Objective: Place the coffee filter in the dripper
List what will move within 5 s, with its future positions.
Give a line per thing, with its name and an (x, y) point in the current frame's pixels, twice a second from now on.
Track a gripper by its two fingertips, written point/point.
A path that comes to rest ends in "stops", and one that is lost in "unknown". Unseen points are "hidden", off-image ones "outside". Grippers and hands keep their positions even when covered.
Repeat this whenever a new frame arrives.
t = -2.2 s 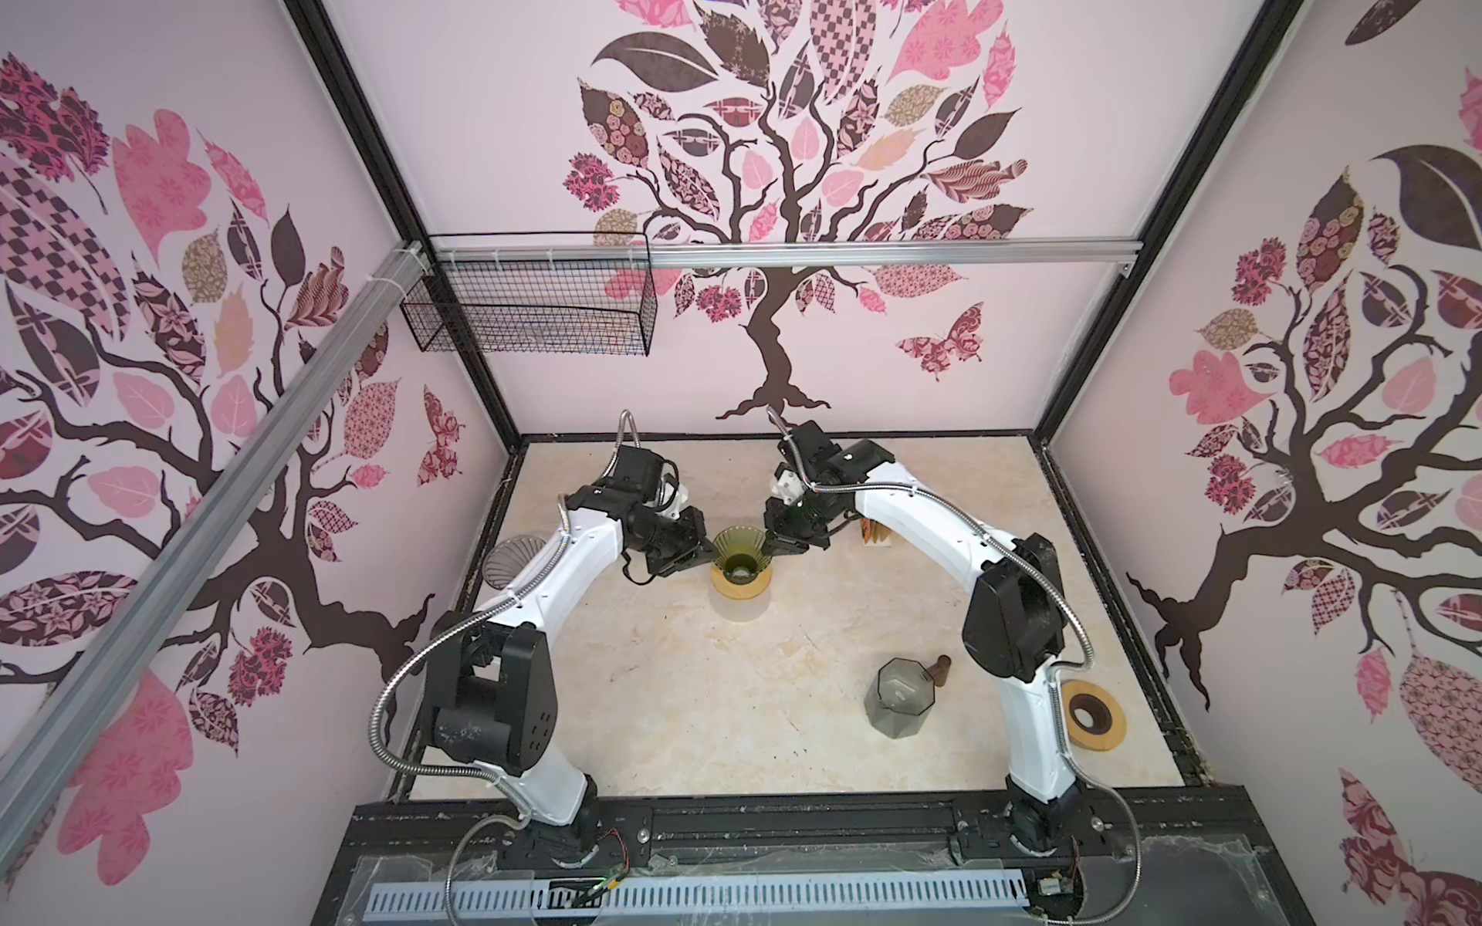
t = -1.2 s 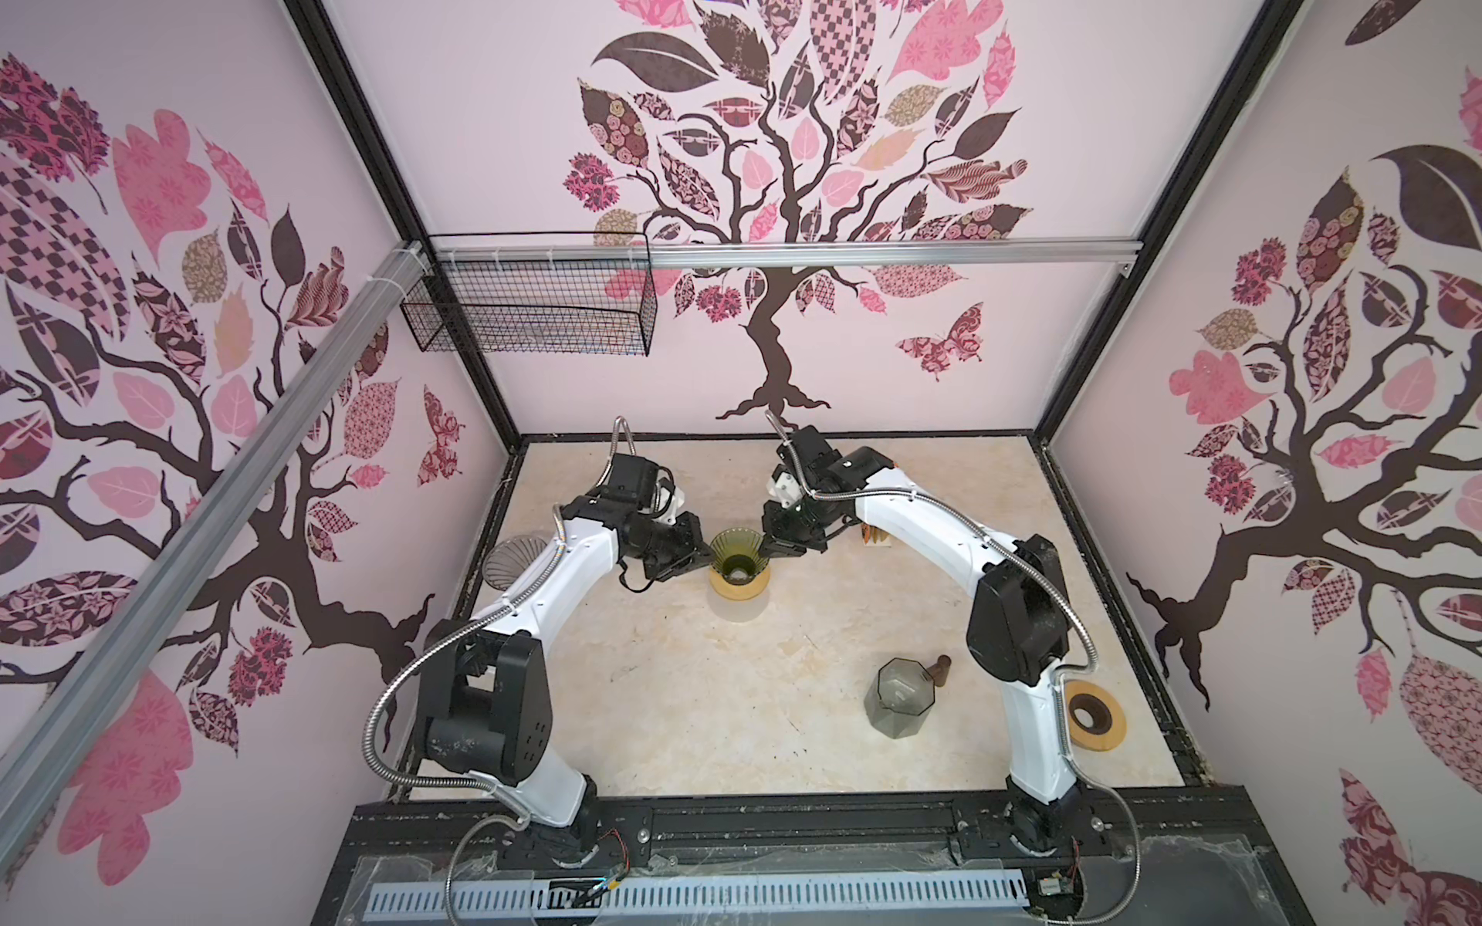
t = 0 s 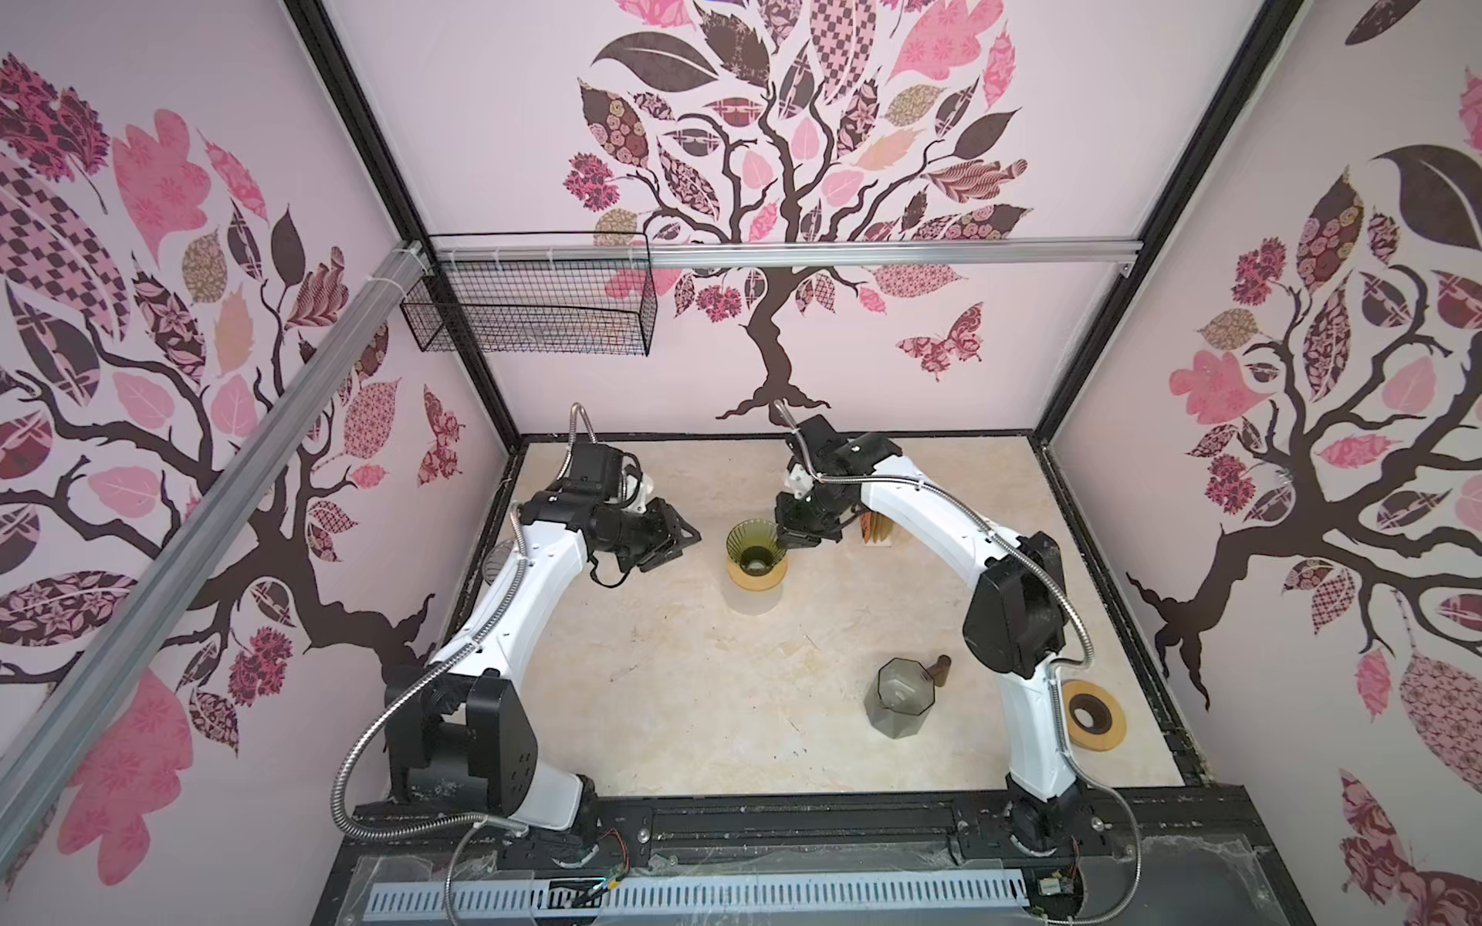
green dripper with wooden collar on glass base: (755, 563) (790, 537) stops
robot's left gripper: (681, 551)/(699, 538) (685, 552)/(703, 538) (693, 555)/(711, 542) (693, 555)/(712, 542) (692, 557)/(717, 541) (704, 546)/(748, 525) stops
robot's right gripper: (780, 545)/(783, 545) (814, 524)/(816, 525) (807, 526)/(812, 527) (805, 516)/(815, 519) (811, 493)/(826, 497) (880, 458)/(895, 464) (889, 464)/(904, 471) (886, 478)/(899, 484) (885, 490)/(897, 496) stops

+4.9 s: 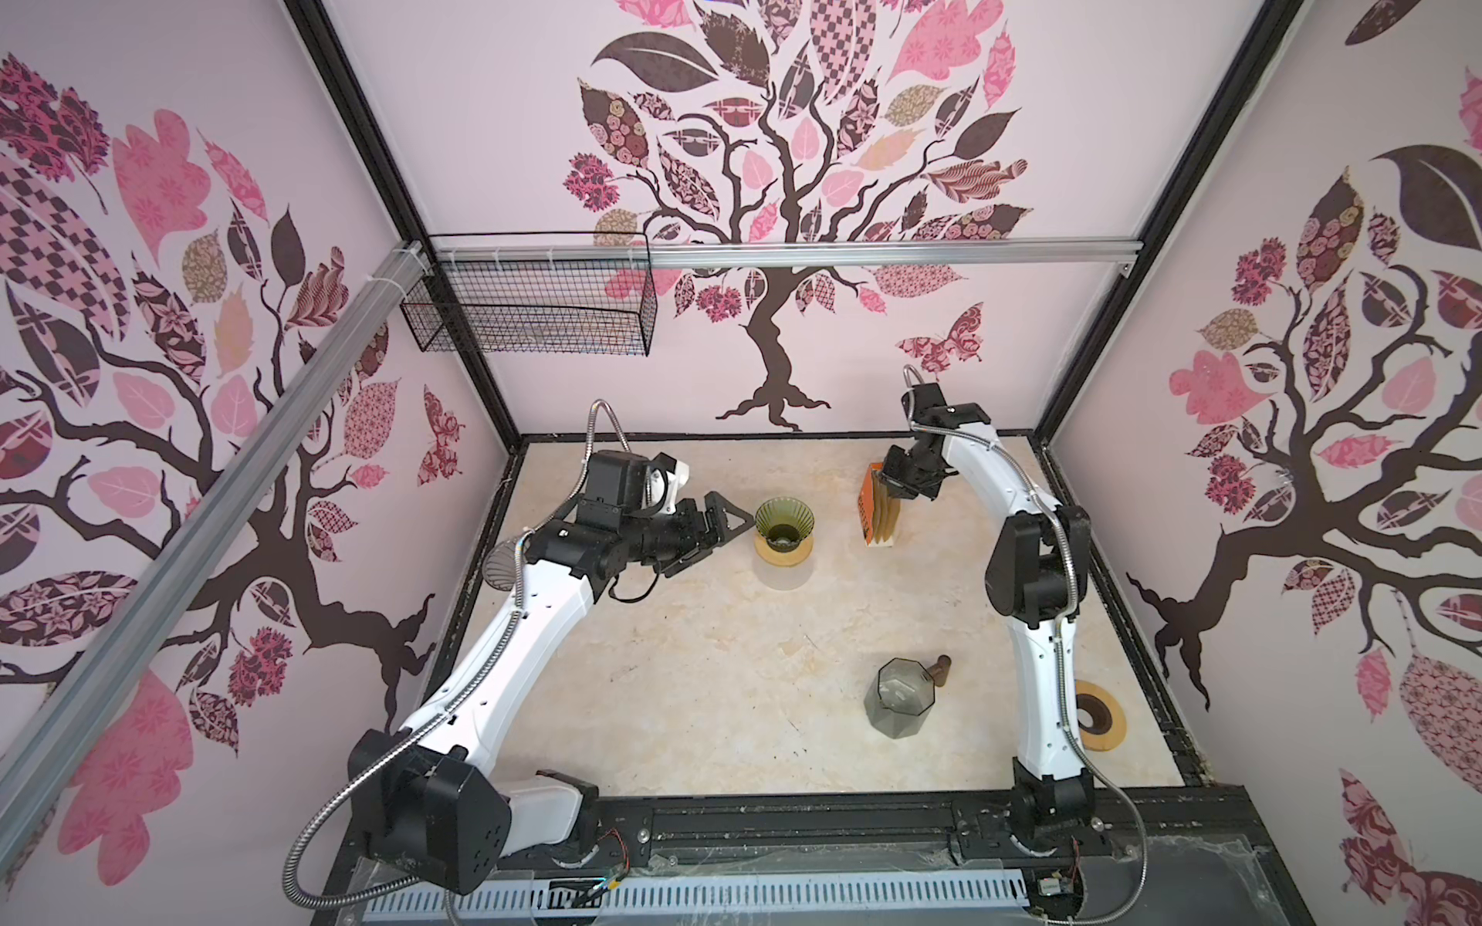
brown paper coffee filter: (892, 505) (892, 505) (893, 505) (895, 504) (900, 498) (908, 488) (905, 480) (881, 461) (842, 469) (815, 490) (804, 504)
robot's left gripper: (713, 548)/(753, 523) (715, 549)/(754, 524) (715, 549)/(753, 523) (715, 549)/(753, 523) (712, 549)/(751, 523) (703, 554)/(743, 529) (700, 557)/(742, 532) (697, 552)/(740, 528) (689, 552)/(735, 531) (685, 534)/(732, 520) (684, 524)/(730, 511)
robot's right gripper: (892, 492)/(894, 493) (891, 490)/(892, 491) (891, 499)/(892, 499) (896, 490)/(897, 491) (899, 482)/(900, 482) (906, 465)/(907, 465) (910, 457)/(911, 458) (896, 429)/(898, 430) (840, 458)/(841, 458) (813, 486)/(814, 486) (809, 498)/(811, 498)

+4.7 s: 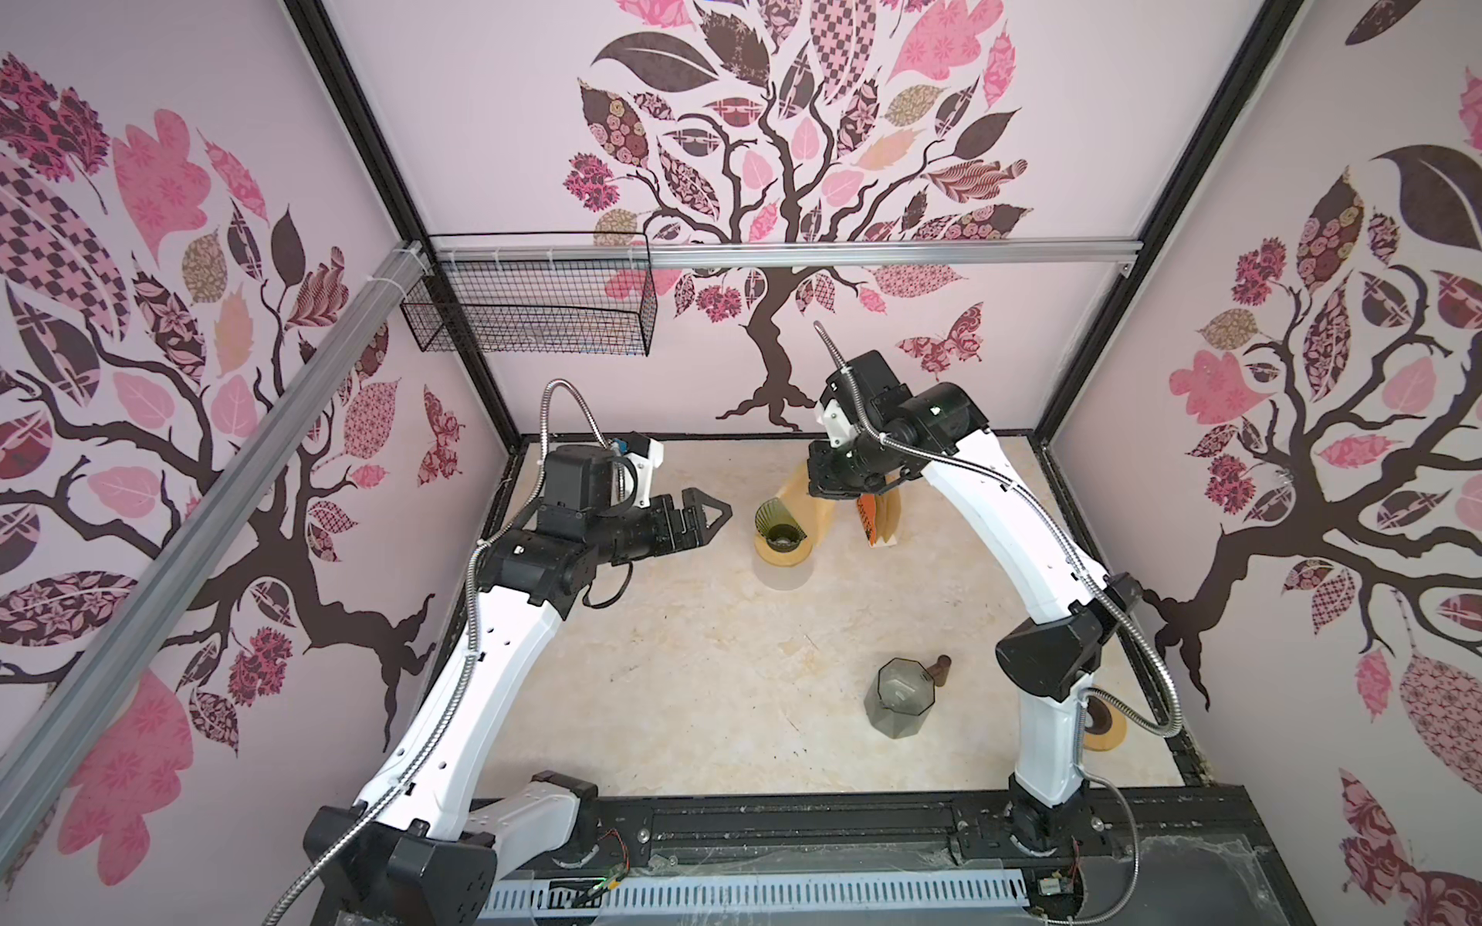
brown paper coffee filter: (804, 498) (805, 509) (804, 517) (798, 519) (791, 522) stops
robot's left gripper: (683, 525)/(730, 512) (686, 524)/(732, 511) (694, 528)/(738, 514) (695, 528)/(739, 515) (696, 531)/(740, 517) (697, 532)/(742, 518) (698, 532)/(743, 518) (699, 533)/(743, 518) (693, 539)/(741, 518) (712, 520)/(763, 499) (722, 523)/(774, 507)
robot's right gripper: (812, 489)/(814, 489) (807, 500)/(808, 500) (793, 509)/(794, 509) (788, 516)/(789, 516) (784, 525)/(785, 525) (783, 530)/(784, 530) (779, 524)/(781, 524) (767, 525)/(782, 524) (767, 503)/(802, 503) (796, 493)/(849, 497) (798, 516)/(850, 517)

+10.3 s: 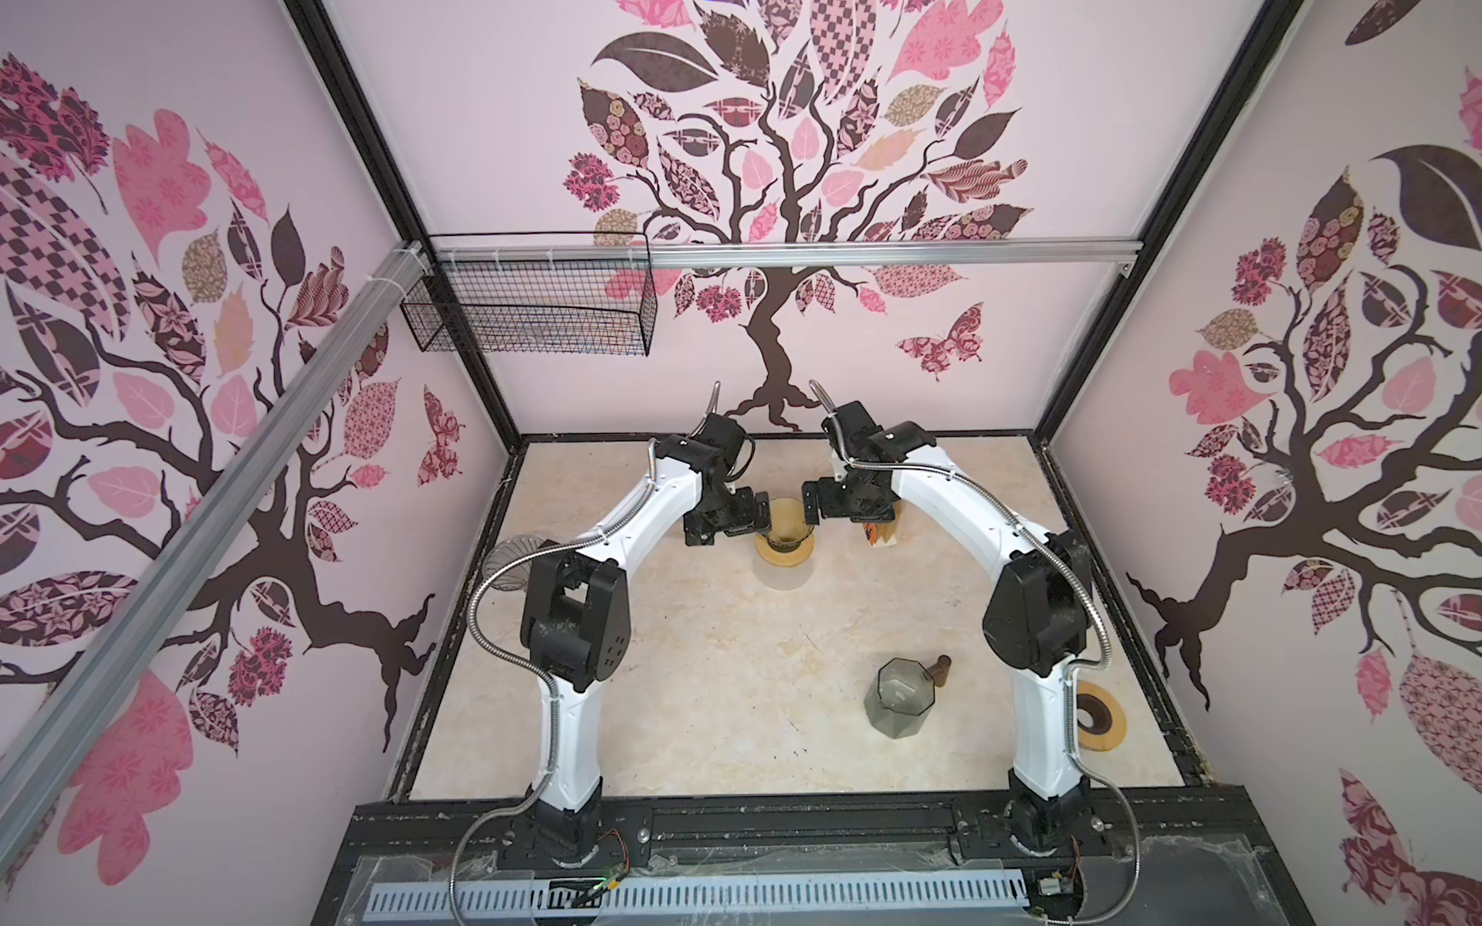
robot's left gripper: (712, 539)/(764, 529) (711, 535)/(762, 521) (710, 530)/(761, 514) (708, 535)/(759, 521) (708, 536)/(759, 522) (715, 533)/(765, 517) (715, 527)/(765, 509) (703, 512)/(756, 496) (674, 567)/(730, 555) (692, 598)/(746, 591) (695, 604)/(750, 596)
robot's right gripper: (809, 517)/(862, 516) (809, 516)/(863, 515) (810, 515)/(863, 515) (810, 514)/(863, 513) (802, 491)/(855, 492) (802, 491)/(855, 494) (807, 486)/(862, 489) (848, 502)/(907, 510) (900, 584)/(963, 599) (896, 657)/(958, 682) (875, 672)/(932, 701)

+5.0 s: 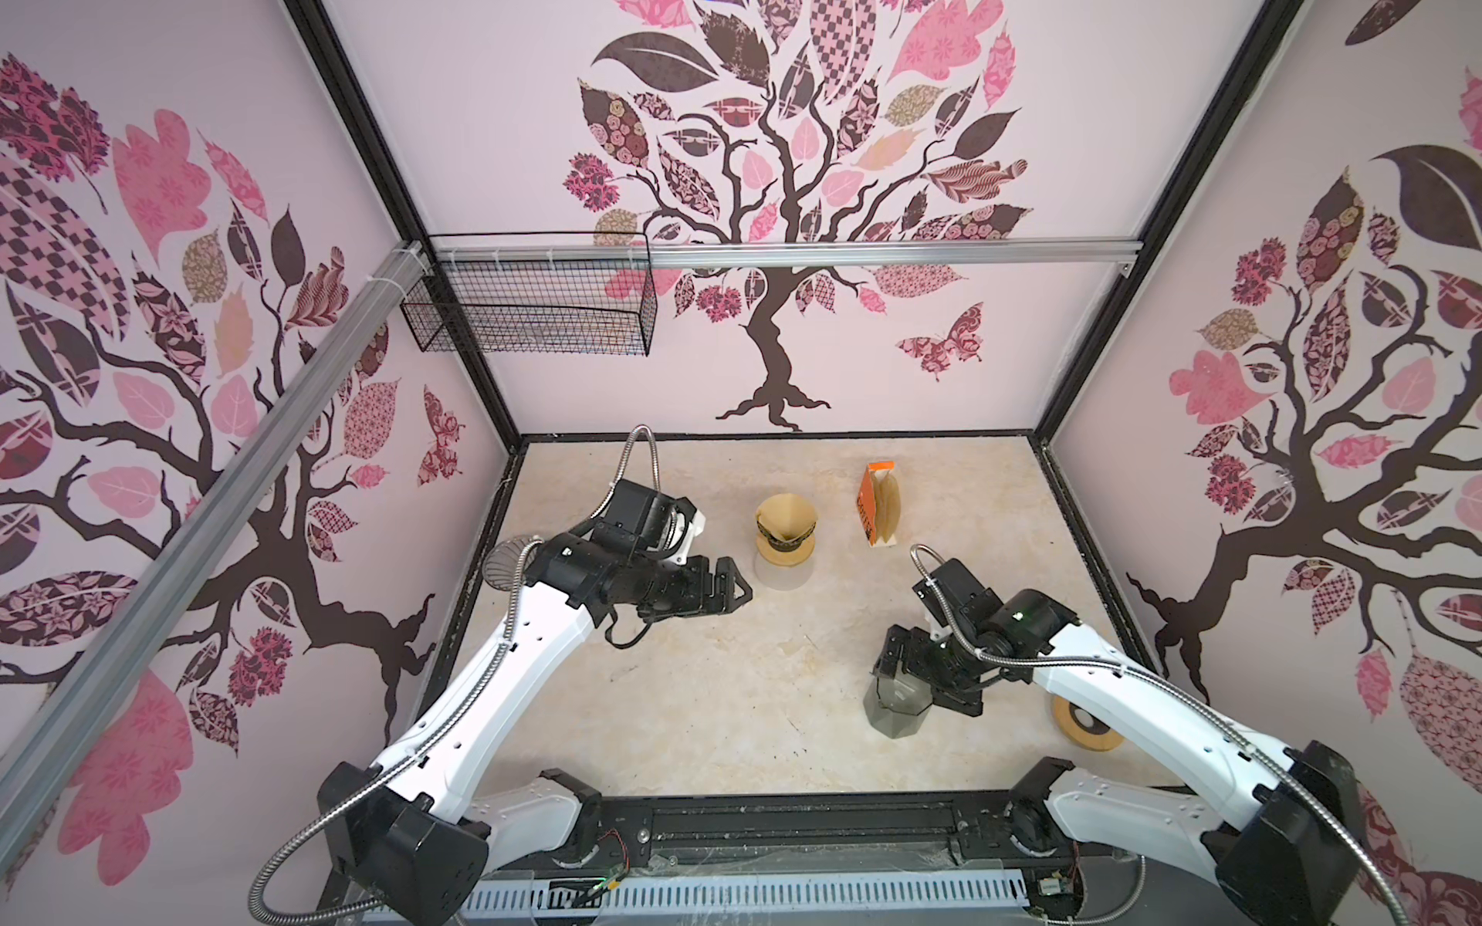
grey glass pitcher with wooden handle: (901, 697) (868, 685) (827, 661) (813, 653) stops
wooden ring: (1088, 715) (1088, 715) (1088, 715) (1088, 715) (1088, 715) (1088, 715) (1088, 715) (1087, 712) (1085, 708) (1078, 696) (1057, 657)
robot's right gripper: (875, 672)/(932, 701) (842, 664)/(896, 693) (791, 628)/(843, 656) (818, 608)/(871, 636) (919, 595)/(969, 634) (990, 627)/(1036, 678) (1053, 658)/(1091, 720) (1070, 689)/(1101, 756) (1064, 692)/(1088, 758) (1062, 674)/(1090, 736) (1035, 635)/(1054, 672)

